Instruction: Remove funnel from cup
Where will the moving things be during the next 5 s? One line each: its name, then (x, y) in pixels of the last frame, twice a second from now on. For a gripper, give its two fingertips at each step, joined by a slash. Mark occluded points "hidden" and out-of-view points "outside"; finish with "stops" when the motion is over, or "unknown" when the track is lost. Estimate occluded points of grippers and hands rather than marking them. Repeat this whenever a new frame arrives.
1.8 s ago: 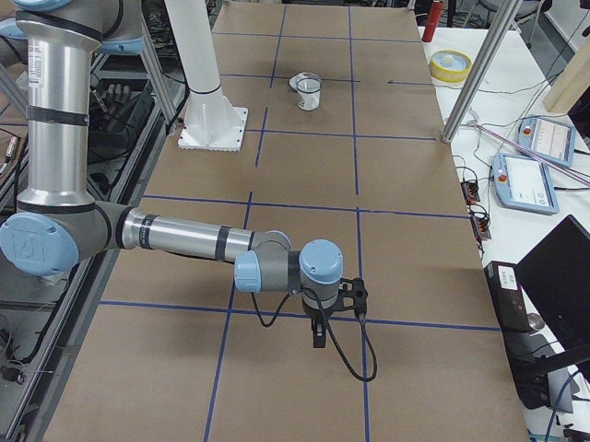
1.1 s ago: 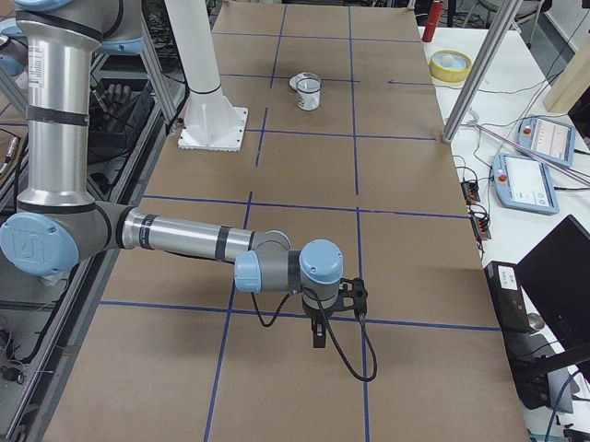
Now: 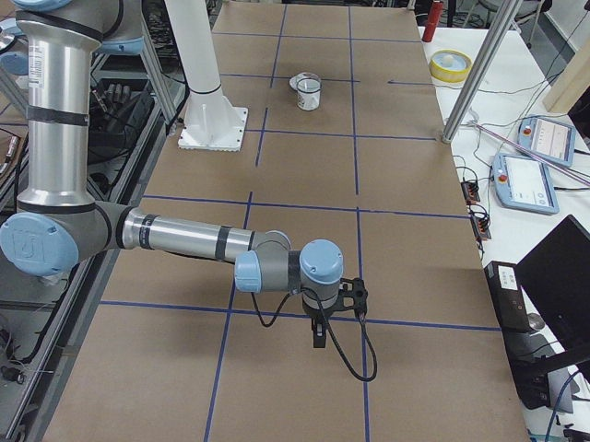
clear glass funnel: (309, 83) (309, 83) (309, 83) (309, 83) (309, 83) (309, 83) (310, 74) (315, 66) (360, 61) (373, 72) (386, 82)
robot's left gripper: (361, 3)/(360, 10) (342, 37)/(343, 43) (319, 66)/(323, 75) (312, 84)/(316, 95) (309, 91)/(311, 100) (310, 96)/(310, 97) (309, 86)/(309, 87) (332, 62)/(332, 63) (370, 60)/(371, 60) (392, 72)/(393, 72) (393, 79)/(394, 79)

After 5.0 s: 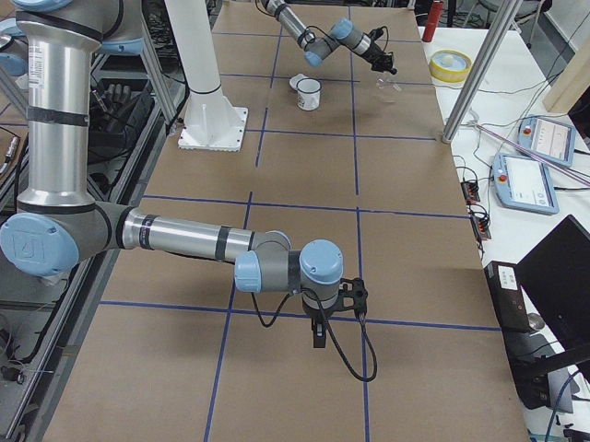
robot's left gripper: (393, 79)/(394, 78) (390, 83)/(393, 82) (385, 78)/(396, 74) (367, 50)/(376, 52) (337, 20)/(341, 26) (309, 35)/(309, 44) (304, 59)/(304, 70) (301, 70)/(301, 80) (301, 74)/(301, 84) (302, 78)/(302, 86) (302, 79)/(302, 87)

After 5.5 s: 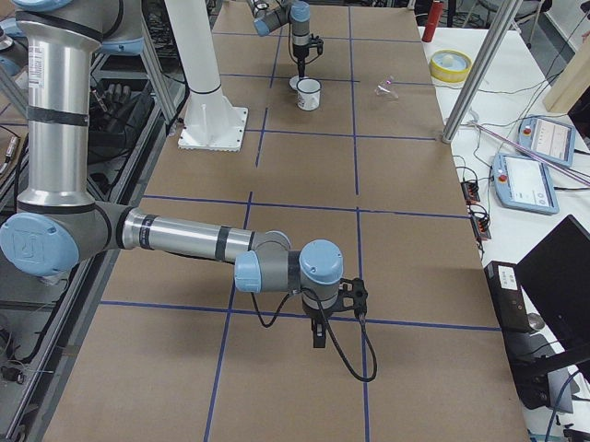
white lid with knob: (300, 82) (300, 81) (300, 80) (300, 71) (302, 65) (307, 72) (312, 79) stops
robot's left gripper: (301, 79)/(301, 87) (301, 81)/(301, 86) (300, 78)/(300, 82) (298, 61)/(298, 65) (307, 69)/(307, 73) (311, 78)/(312, 82) stops

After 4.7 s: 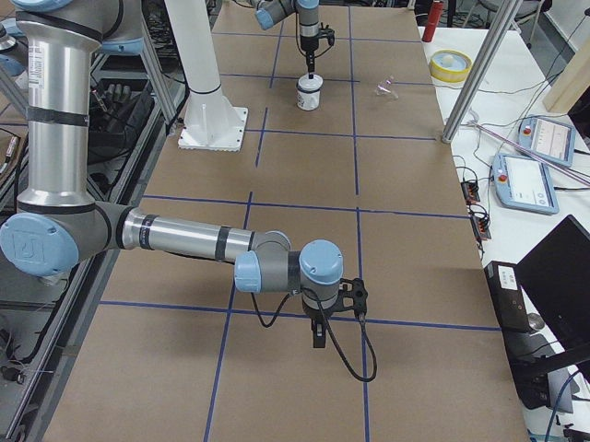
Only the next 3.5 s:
robot's left gripper: (310, 79)/(311, 83) (309, 79)/(310, 84) (309, 73)/(310, 83) (321, 49)/(319, 58) (342, 4)/(336, 13) outside/(328, 5) stops

